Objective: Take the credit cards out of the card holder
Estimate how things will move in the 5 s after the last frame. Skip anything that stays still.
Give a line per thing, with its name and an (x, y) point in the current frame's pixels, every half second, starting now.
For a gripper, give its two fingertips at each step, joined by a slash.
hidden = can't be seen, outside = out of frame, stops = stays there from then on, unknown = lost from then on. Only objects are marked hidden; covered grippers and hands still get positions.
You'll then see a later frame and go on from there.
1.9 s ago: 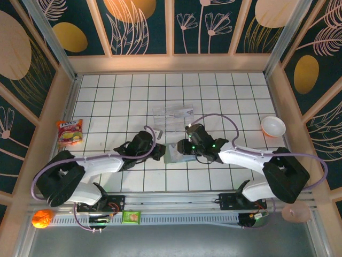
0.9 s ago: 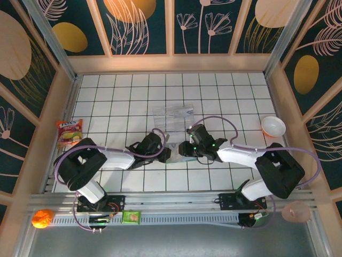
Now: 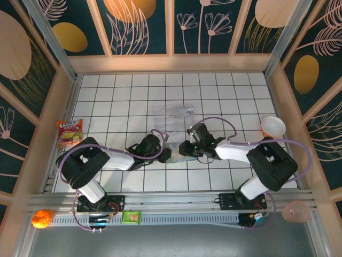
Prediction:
white credit card: (176, 152) (176, 152) (179, 151) (184, 147) (181, 135) (178, 133) (174, 130) (178, 125) (186, 114) (186, 109) (185, 111)
robot's left gripper: (170, 153)/(170, 153) (171, 152)/(171, 152) (171, 152)/(171, 152) (170, 153)/(170, 153) (165, 140)/(170, 143) (168, 136)/(170, 139) (170, 135)/(171, 135) (174, 130)/(174, 130) (181, 118)/(181, 118) (184, 107)/(184, 107) (181, 110)/(181, 110)
robot's right gripper: (180, 151)/(183, 151) (179, 152)/(181, 152) (182, 152)/(182, 152) (187, 147)/(187, 147) (184, 136)/(184, 136) (183, 132)/(183, 132) (179, 132)/(179, 132) (181, 132)/(182, 132) (197, 135)/(200, 135) (202, 138)/(205, 138) (208, 137)/(212, 138)

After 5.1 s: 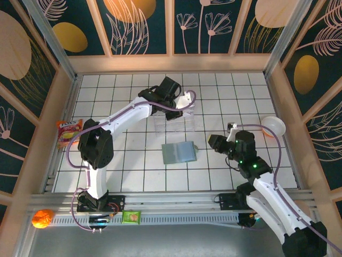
robot's left gripper: (180, 111)/(180, 111) (179, 113)/(179, 113) (180, 113)/(180, 113) (179, 113)/(179, 113) (179, 108)/(180, 113) (158, 81)/(173, 93) (97, 103)/(117, 99) (88, 119)/(107, 114) stops
robot's right gripper: (209, 137)/(212, 138) (209, 138)/(213, 139) (209, 138)/(212, 139) (209, 138)/(213, 139) (208, 138)/(212, 139) (205, 136)/(215, 140) (212, 126)/(225, 133) (214, 121)/(229, 129) (216, 108)/(233, 113) (230, 111)/(249, 115) (233, 117)/(251, 120)

